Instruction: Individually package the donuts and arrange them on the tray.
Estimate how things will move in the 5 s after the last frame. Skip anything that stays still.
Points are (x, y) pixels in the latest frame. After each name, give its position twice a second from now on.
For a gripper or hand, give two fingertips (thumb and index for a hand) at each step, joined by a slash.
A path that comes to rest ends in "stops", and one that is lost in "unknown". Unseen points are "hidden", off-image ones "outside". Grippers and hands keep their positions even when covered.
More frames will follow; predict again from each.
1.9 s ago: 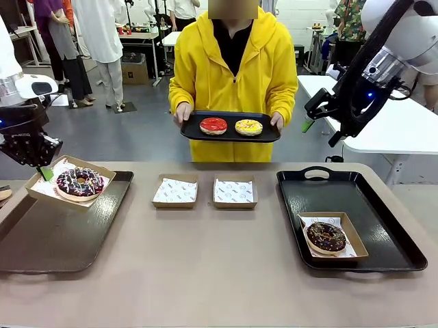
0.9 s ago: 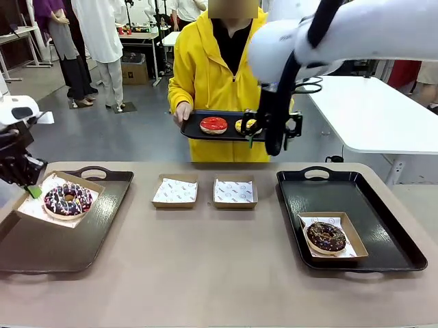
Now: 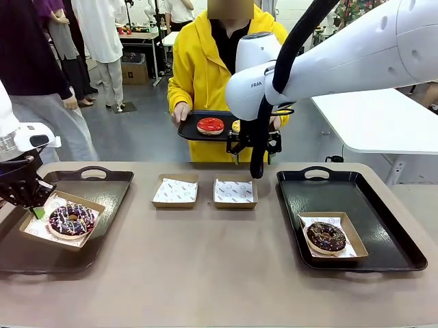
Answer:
chocolate donut with white drizzle: (72, 221) (72, 221) (72, 222) (72, 227) (74, 231) (76, 234) (77, 236) stops
paper-lined cardboard box: (62, 220) (62, 220) (62, 221) (63, 226) (65, 230) (67, 233) (68, 236) (70, 239) stops
paper-lined cardboard box: (235, 192) (235, 192) (235, 192) (235, 192) (235, 192) (235, 192) (235, 192) (235, 192) (235, 192) (235, 192) (239, 183)
robot's left gripper: (40, 216)/(39, 216) (39, 216)/(39, 216) (41, 214)/(40, 214) (41, 220)/(41, 220) (42, 227)/(41, 227) (45, 229)/(44, 229) (47, 231)/(45, 231) (58, 229)/(31, 229) (62, 227)/(27, 227) (63, 225)/(26, 225) (45, 210)/(18, 220)
robot's right gripper: (268, 163)/(238, 163) (268, 164)/(239, 164) (265, 178)/(237, 175) (266, 186)/(238, 182) (265, 191)/(237, 187) (266, 192)/(238, 189) (262, 194)/(243, 192) (261, 194)/(247, 194) (254, 194)/(253, 194) (254, 194)/(253, 194) (260, 183)/(260, 183)

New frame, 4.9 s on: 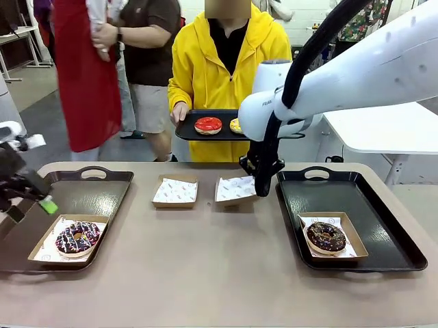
yellow frosted donut: (243, 126) (244, 124) (242, 125) (241, 121) (240, 115) (240, 118) (248, 152) (248, 161) (250, 159) (275, 152) (326, 149)
red frosted donut: (208, 125) (209, 124) (207, 125) (207, 125) (209, 125) (211, 126) (216, 129) (218, 130) (213, 130) (200, 131) (199, 132)
paper-lined cardboard box: (237, 189) (247, 160) (251, 159) (252, 159) (251, 158) (250, 158) (250, 158) (250, 160) (254, 158) (279, 150) (333, 148)
small black serving tray: (226, 125) (227, 124) (226, 124) (226, 125) (227, 125) (229, 126) (233, 128) (235, 129) (230, 130) (217, 131) (217, 132)
hand on the left: (181, 120)/(177, 125) (183, 117)/(177, 124) (210, 107)/(216, 105) (225, 104)/(237, 101) (232, 104)/(246, 106) (236, 113)/(250, 120) (245, 137)/(253, 147) (224, 119)/(233, 120) (183, 122)/(179, 129) (171, 124)/(167, 129) (170, 125)/(166, 130)
robot's left gripper: (54, 214)/(24, 220) outside outside outside outside outside outside outside outside outside (39, 109)/(26, 136)
robot's right gripper: (258, 187)/(257, 187) (271, 159)/(270, 159) (276, 156)/(276, 156) (274, 157)/(273, 157) (274, 157)/(273, 157) (274, 157)/(273, 157) (274, 157)/(273, 157) (274, 157)/(273, 157) (274, 157)/(273, 157) (303, 143)/(302, 143) (365, 149)/(364, 149)

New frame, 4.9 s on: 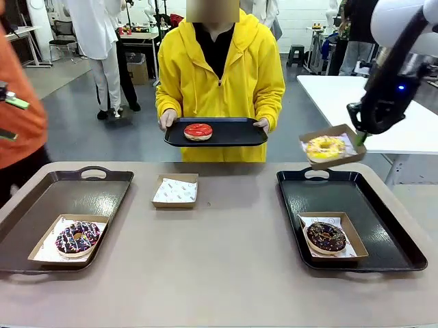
yellow frosted donut: (325, 148) (329, 153) (332, 158) (335, 161) (335, 161) (330, 166) (320, 177) (314, 183) (314, 185) stops
red frosted donut: (198, 132) (204, 131) (210, 129) (214, 128) (214, 127) (215, 126) stops
paper-lined cardboard box: (333, 147) (336, 152) (339, 156) (342, 159) (342, 159) (337, 165) (325, 175) (320, 180) (319, 182) (318, 184) (316, 185)
small black serving tray: (216, 132) (222, 131) (228, 130) (232, 129) stops
hand on the left: (169, 125)/(164, 130) (175, 124)/(171, 129) (182, 122)/(177, 128) (186, 121)/(181, 127) (186, 120)/(181, 126) (186, 120)/(182, 126) (187, 120)/(183, 126) stops
hand on the right: (254, 124)/(264, 133) (260, 123)/(270, 132) (265, 123)/(276, 132) (269, 123)/(280, 131) (269, 122)/(280, 130) (269, 121)/(280, 129) (270, 121)/(281, 129) stops
robot's left gripper: (27, 110)/(16, 138) (90, 114)/(67, 132) (128, 150)/(101, 159) (134, 165)/(106, 171) (133, 163)/(105, 169) (141, 162)/(113, 166) (155, 167)/(125, 168) (160, 174)/(132, 173) (163, 178)/(135, 178) (165, 182)/(137, 182) (166, 184)/(139, 184)
robot's right gripper: (358, 144)/(358, 144) (368, 159)/(367, 159) (368, 155)/(368, 155) (368, 155)/(368, 155) (369, 155)/(368, 155) (363, 161)/(362, 161) (349, 174)/(348, 174) (342, 178)/(342, 178) (342, 178)/(342, 178) (340, 183)/(339, 183) (337, 184)/(337, 184)

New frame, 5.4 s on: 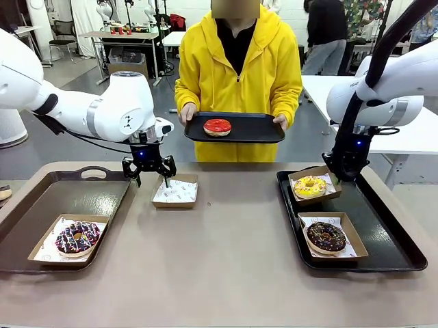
red frosted donut: (218, 127) (218, 127) (218, 127) (217, 127) (217, 125) (216, 124) (216, 125) (210, 114) (193, 101) (187, 125) (189, 132)
paper-lined cardboard box: (176, 191) (176, 191) (175, 191) (175, 182) (177, 159) (180, 138) (185, 126) (185, 126) stops
hand on the left: (189, 120)/(185, 126) (189, 120)/(185, 126) (189, 120)/(185, 126) (189, 119)/(184, 125) (188, 117)/(183, 123) (192, 114)/(191, 119) (213, 115)/(224, 116) (213, 112)/(224, 119) (202, 100)/(210, 107) (198, 120)/(207, 125) (183, 109)/(182, 115)
robot's left gripper: (161, 189)/(148, 189) (158, 191)/(154, 191) (157, 191)/(155, 191) (156, 189)/(156, 189) (153, 163)/(153, 163) (158, 130)/(158, 130) (162, 123)/(162, 123) stops
robot's right gripper: (342, 184)/(332, 183) (349, 184)/(326, 181) (352, 184)/(324, 180) (353, 181)/(323, 176) (375, 146)/(350, 127) outside outside outside outside stops

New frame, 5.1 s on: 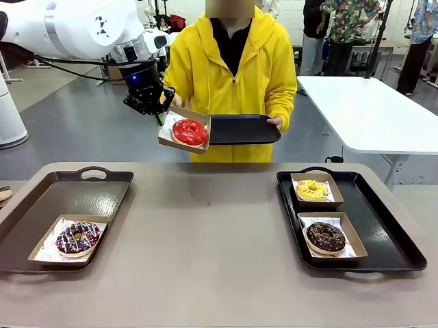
red frosted donut: (190, 133) (190, 135) (130, 143) (110, 157) (90, 171) (88, 180) (89, 188) (91, 195) (89, 196) (86, 196) (83, 196)
paper-lined cardboard box: (185, 130) (186, 131) (124, 139) (104, 153) (84, 167) (82, 176) (84, 184) (86, 191) (84, 192) (82, 193) (79, 194)
small black serving tray: (231, 130) (222, 130) (218, 131) (233, 128) (249, 126) (277, 120) (308, 113) (339, 107) (351, 113) (362, 118) (374, 124)
hand on the left: (180, 105)/(177, 111) (178, 115)/(174, 122) (172, 124)/(167, 129) (186, 123)/(183, 130) (200, 121)/(199, 130) (241, 120)/(242, 128) (289, 118)/(292, 125) (337, 116)/(342, 122) (351, 123)/(357, 129) (365, 129)/(372, 136) (380, 136)/(387, 143)
hand on the right: (268, 120)/(278, 129) (260, 122)/(270, 131) (256, 122)/(266, 131) (269, 120)/(278, 127) (281, 119)/(290, 124) (291, 111)/(301, 114) (301, 102)/(312, 103) (310, 93)/(322, 92) (322, 99)/(334, 96) (335, 106)/(346, 101) (347, 112)/(357, 105)
robot's left gripper: (162, 123)/(162, 123) (163, 125)/(162, 125) (102, 131)/(102, 131) (52, 152)/(52, 152) (55, 163)/(55, 163) (54, 164)/(54, 164) (57, 170)/(57, 170) (64, 186)/(64, 186) (60, 187)/(60, 187) (72, 183)/(47, 183) (70, 183)/(47, 183)

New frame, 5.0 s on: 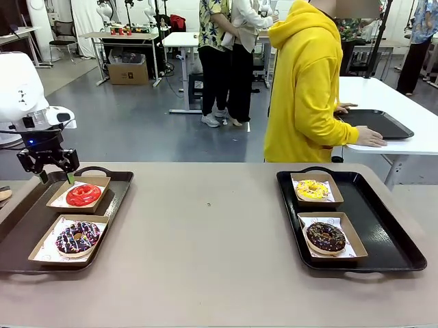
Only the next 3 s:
robot's left gripper: (70, 183)/(47, 183) (75, 175)/(49, 178) (25, 137)/(15, 156) outside outside outside outside

